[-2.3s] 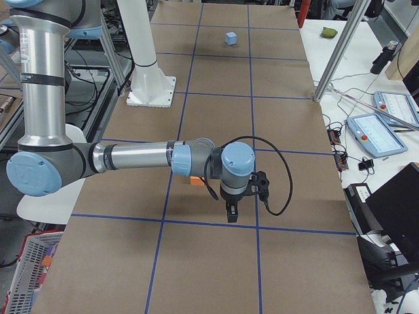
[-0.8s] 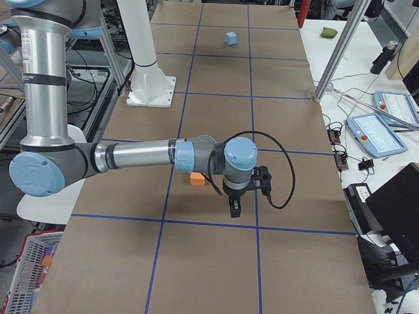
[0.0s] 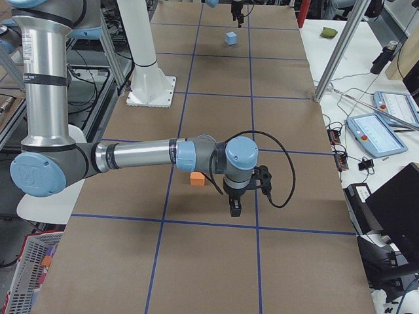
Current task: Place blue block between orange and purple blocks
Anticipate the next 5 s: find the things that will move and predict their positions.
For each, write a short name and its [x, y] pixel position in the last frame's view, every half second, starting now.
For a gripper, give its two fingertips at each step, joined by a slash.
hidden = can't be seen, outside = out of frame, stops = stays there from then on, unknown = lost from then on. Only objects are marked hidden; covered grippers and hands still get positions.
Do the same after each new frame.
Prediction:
light blue block: [231, 39] [231, 39] [231, 39] [231, 39] [231, 39] [232, 40] [234, 45] [237, 59] [240, 77] hidden hidden
robot's left gripper: [234, 21]/[239, 28] [232, 25]/[237, 32] [231, 31]/[236, 37] [230, 32]/[235, 39] [227, 35]/[232, 42] [226, 36]/[230, 40] [229, 37]/[231, 41] [234, 57]/[235, 62] [240, 80]/[240, 86] [241, 87]/[241, 93] [240, 83]/[241, 93]
robot's right gripper: [231, 189]/[233, 212] [231, 188]/[233, 212] [231, 189]/[233, 213] [230, 190]/[233, 213] [229, 190]/[232, 214] [230, 189]/[233, 212] [230, 190]/[233, 213] [230, 190]/[233, 214] [231, 189]/[233, 212] [233, 186]/[234, 209] [245, 164]/[248, 187]

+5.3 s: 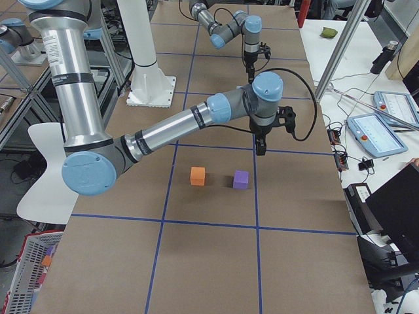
light blue block: hidden hidden hidden [242, 94] [242, 94] [242, 94] [242, 94] [242, 94] [241, 95] [240, 96] [238, 113]
robot's left gripper: [247, 74]/[249, 83] [251, 53]/[252, 61] [249, 35]/[248, 42] [250, 23]/[248, 30] stops
robot's right gripper: [256, 133]/[259, 153] [257, 91]/[257, 106] [249, 71]/[250, 83] [246, 75]/[247, 85] [242, 83]/[243, 93] [240, 88]/[242, 97] [241, 88]/[243, 97] [242, 89]/[243, 97] [244, 80]/[244, 86] [241, 86]/[241, 91] [241, 110]/[242, 115]

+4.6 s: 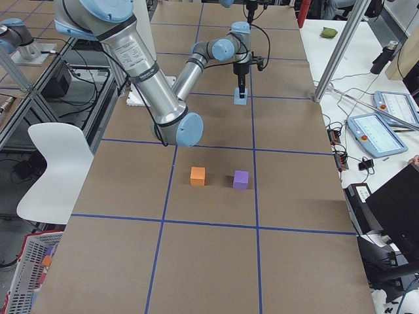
light blue block: [240, 97] [237, 120] [234, 143] [231, 161] [227, 166] [224, 170] [224, 172] [225, 174] [223, 176] [222, 178] [221, 179]
robot's right gripper: [242, 93]/[242, 98] [239, 116]/[241, 122] [235, 138]/[237, 146] [232, 157]/[234, 166] [230, 164]/[231, 173] [225, 165]/[226, 174] [226, 167]/[228, 175] [226, 168]/[228, 177] [224, 171]/[225, 179] [224, 171]/[225, 181] [223, 161]/[225, 176]

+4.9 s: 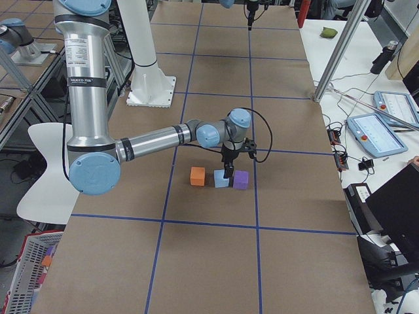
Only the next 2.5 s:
robot's left gripper: [251, 23]/[249, 31] [253, 19]/[250, 26] outside/[249, 5] outside outside outside
robot's right gripper: [224, 163]/[226, 178] [227, 156]/[228, 173] [225, 176]/[227, 196] [216, 184]/[215, 206] [212, 190]/[210, 213] [213, 192]/[210, 215]

